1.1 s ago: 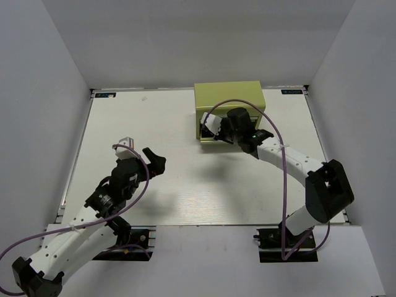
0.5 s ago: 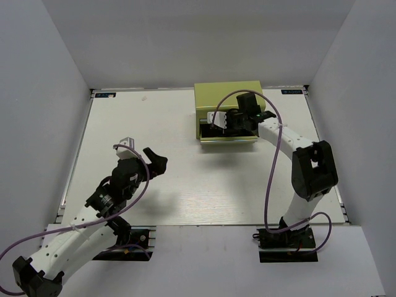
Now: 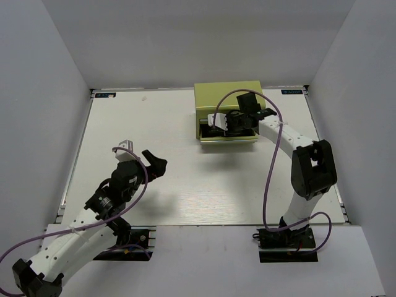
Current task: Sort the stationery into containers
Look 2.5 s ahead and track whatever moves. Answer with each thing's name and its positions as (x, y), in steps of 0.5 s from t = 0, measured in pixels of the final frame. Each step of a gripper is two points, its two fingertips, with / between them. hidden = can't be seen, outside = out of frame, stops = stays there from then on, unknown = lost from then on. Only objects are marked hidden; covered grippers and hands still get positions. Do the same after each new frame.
green metal drawer: (228, 131) (228, 131) (228, 130) (227, 122) stops
robot's right gripper: (222, 128)/(222, 128) (223, 142)/(223, 142) (223, 146)/(223, 146) (225, 137)/(225, 137) (226, 130)/(226, 130) (219, 138)/(222, 130)

